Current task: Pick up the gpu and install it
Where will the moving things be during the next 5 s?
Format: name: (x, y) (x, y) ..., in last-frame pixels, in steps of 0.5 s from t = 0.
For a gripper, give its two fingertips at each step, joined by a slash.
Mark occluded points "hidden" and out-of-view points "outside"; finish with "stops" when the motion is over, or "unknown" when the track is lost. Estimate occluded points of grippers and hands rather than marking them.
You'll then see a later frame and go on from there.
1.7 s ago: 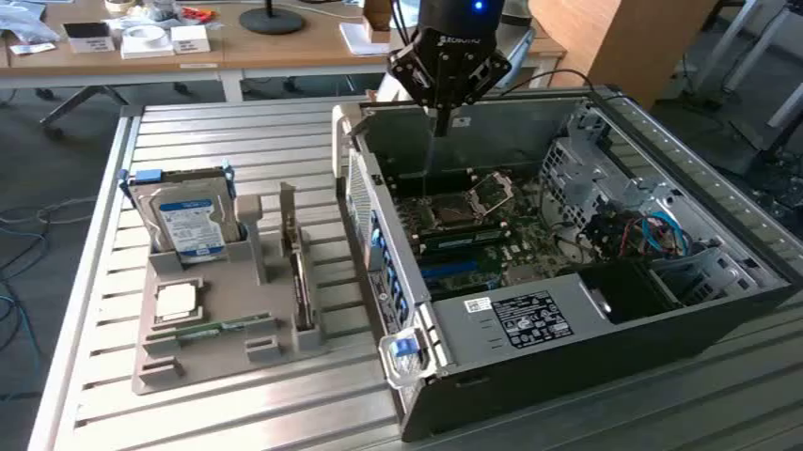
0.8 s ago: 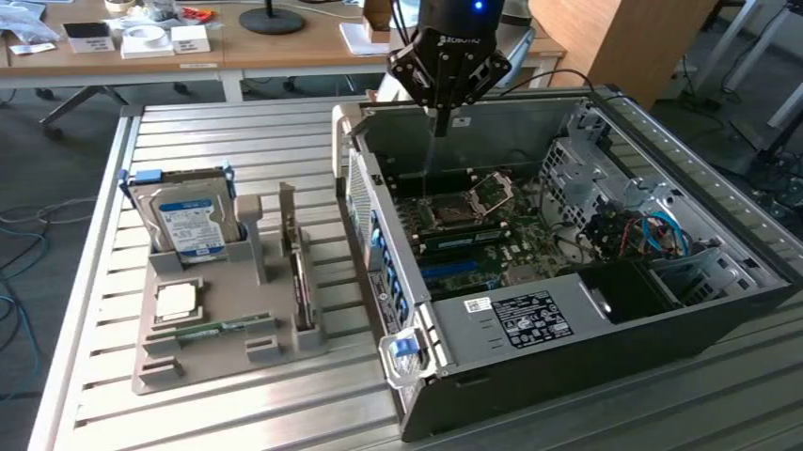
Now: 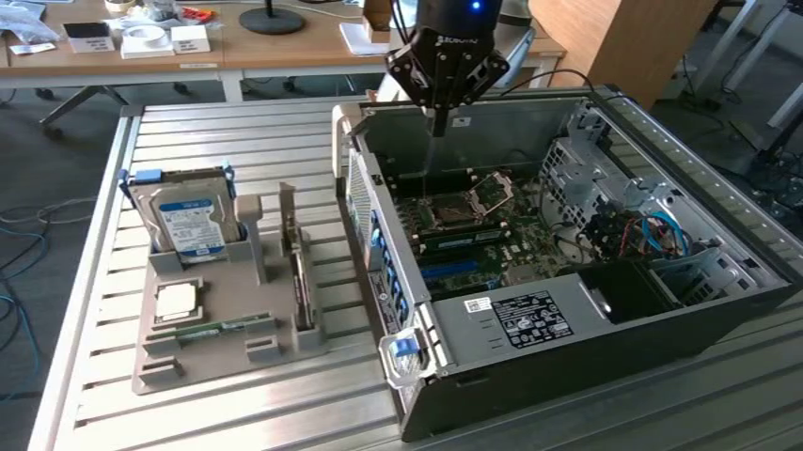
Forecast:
gripper: (435, 132)/(434, 132) (432, 132)/(431, 132) (429, 132)/(429, 132) (427, 132)/(426, 132) (425, 132)/(425, 132) (424, 133)/(423, 133) (422, 133)/(421, 133) (420, 133)/(420, 133) (418, 133)/(418, 133) stops

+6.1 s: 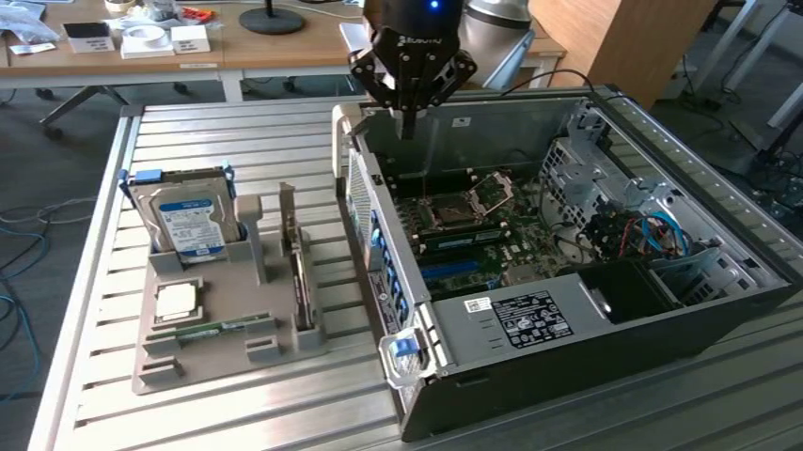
gripper: (404, 134)/(404, 134) (396, 135)/(395, 135) (389, 135)/(389, 135) (382, 135)/(382, 135) (376, 136)/(376, 136) (370, 136)/(370, 136) (366, 136)/(365, 136) (360, 136)/(359, 136) (352, 137)/(351, 137) (342, 137)/(342, 137) (333, 137)/(332, 137)

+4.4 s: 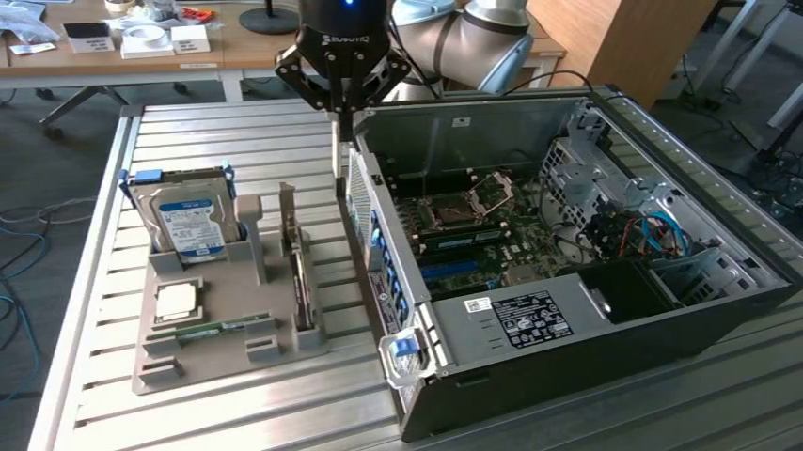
gripper: (344, 137)/(344, 137) (335, 137)/(334, 137) (324, 137)/(323, 137) (315, 138)/(314, 138) (306, 138)/(305, 138) (299, 139)/(299, 139) (297, 139)/(297, 139) (288, 140)/(287, 140) (288, 145)/(287, 145) (288, 153)/(288, 153) (288, 161)/(288, 161)

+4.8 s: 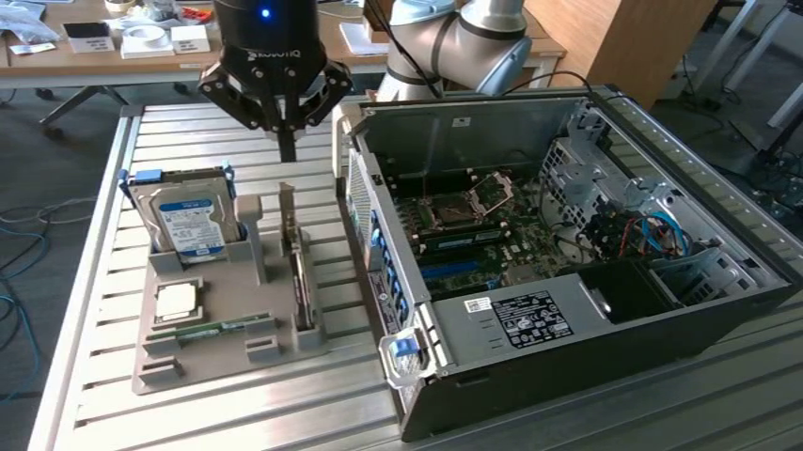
gripper: (288, 158)/(288, 158) (288, 165)/(287, 165) (287, 172)/(286, 172) (286, 175)/(286, 175) (283, 178)/(282, 178) (282, 183)/(281, 183) (282, 183)/(281, 183) (282, 183)/(281, 183) (282, 183)/(281, 183) (290, 183)/(274, 184) (299, 181)/(264, 184)

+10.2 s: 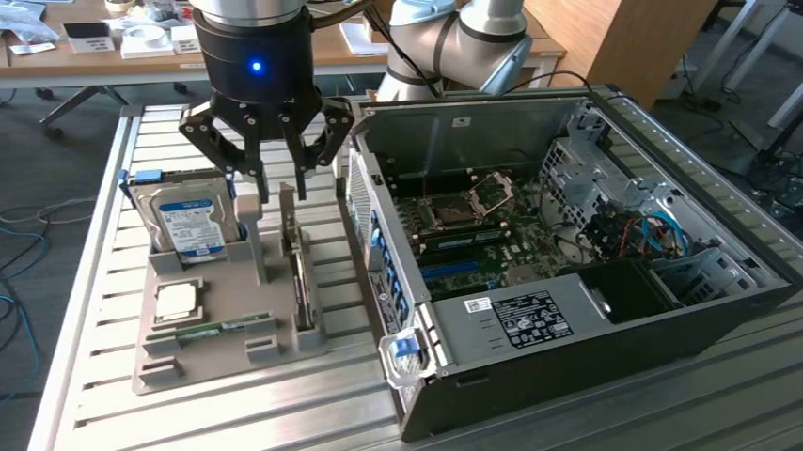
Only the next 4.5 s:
gripper: (300, 196)/(267, 198) (300, 196)/(267, 198) (300, 196)/(267, 198) (301, 200)/(268, 203) (301, 207)/(269, 210) (302, 207)/(269, 210) (302, 210)/(269, 213) (302, 213)/(270, 216) stops

